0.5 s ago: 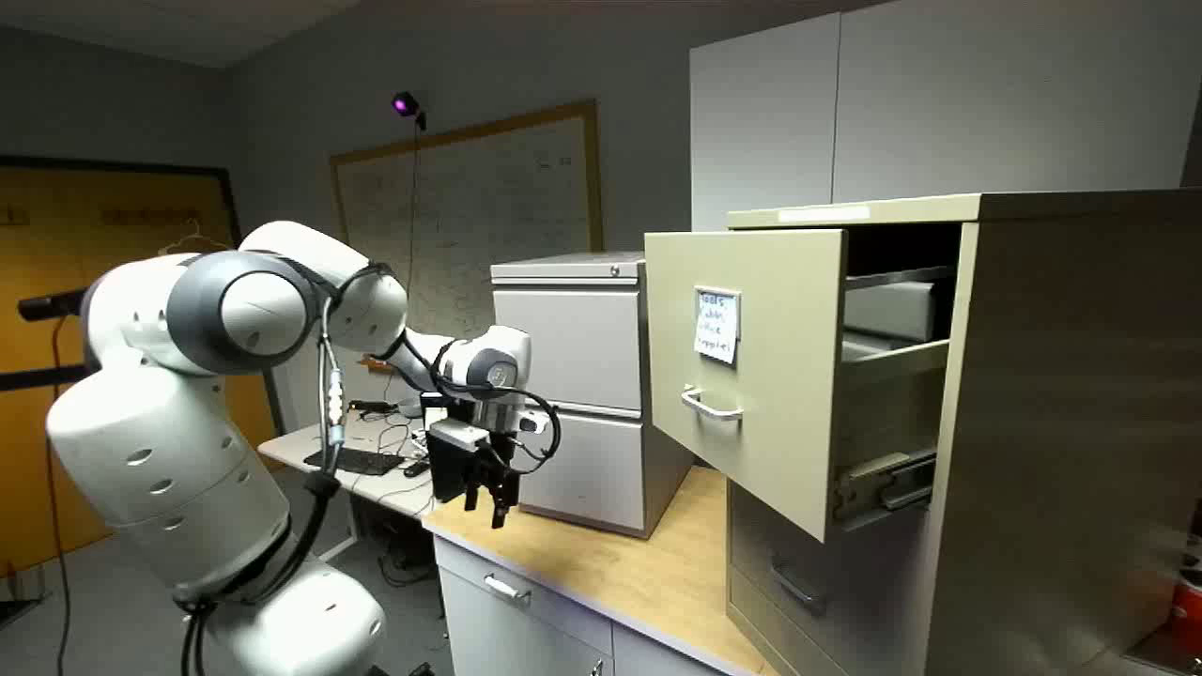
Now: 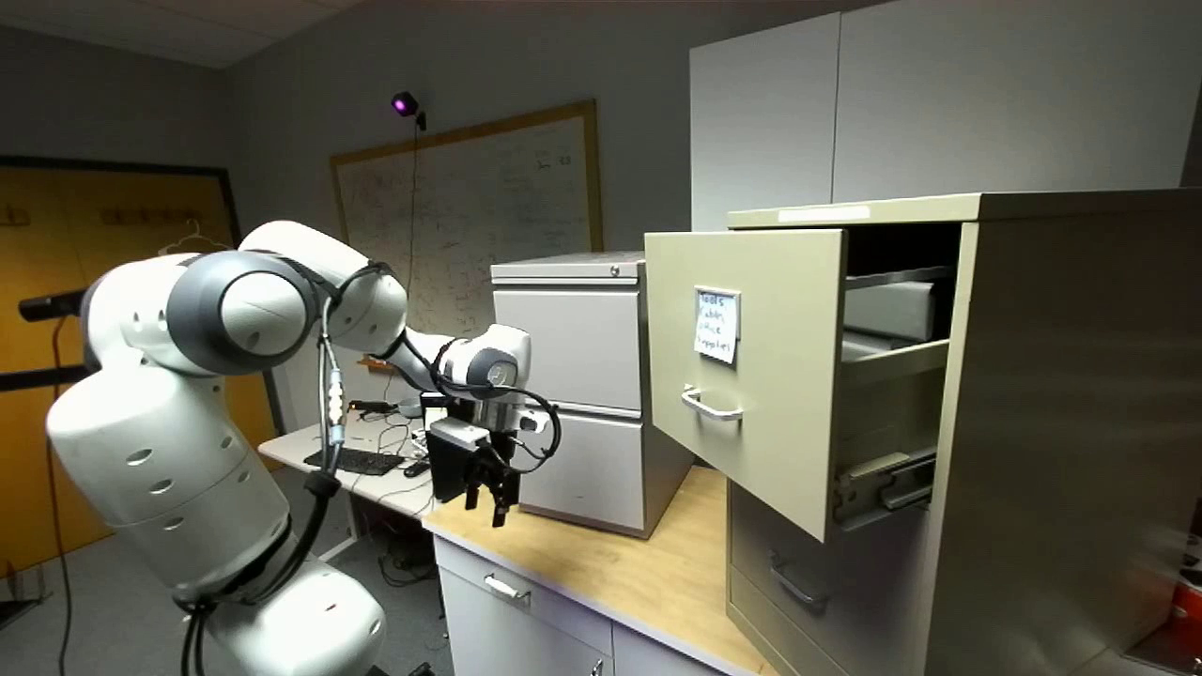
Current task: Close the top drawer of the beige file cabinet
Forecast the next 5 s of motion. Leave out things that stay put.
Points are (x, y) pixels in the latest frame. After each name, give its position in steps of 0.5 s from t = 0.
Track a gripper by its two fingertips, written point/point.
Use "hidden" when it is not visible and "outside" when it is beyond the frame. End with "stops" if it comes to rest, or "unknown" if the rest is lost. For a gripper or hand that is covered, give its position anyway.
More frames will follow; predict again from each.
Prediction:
beige file cabinet drawer: (789, 368) (789, 368) (789, 368) (789, 368) (789, 368) (789, 368) (789, 368) (789, 368) (797, 367) (815, 364) (829, 357)
gripper: (496, 525)/(470, 509) (501, 523)/(475, 508) (518, 497)/(500, 484) (545, 475)/(541, 470) (577, 454)/(577, 454) (597, 419)/(597, 419) (612, 375)/(612, 375) (638, 350)/(638, 350) (665, 344)/(665, 344) (691, 340)/(691, 340) (719, 342)/(719, 342)

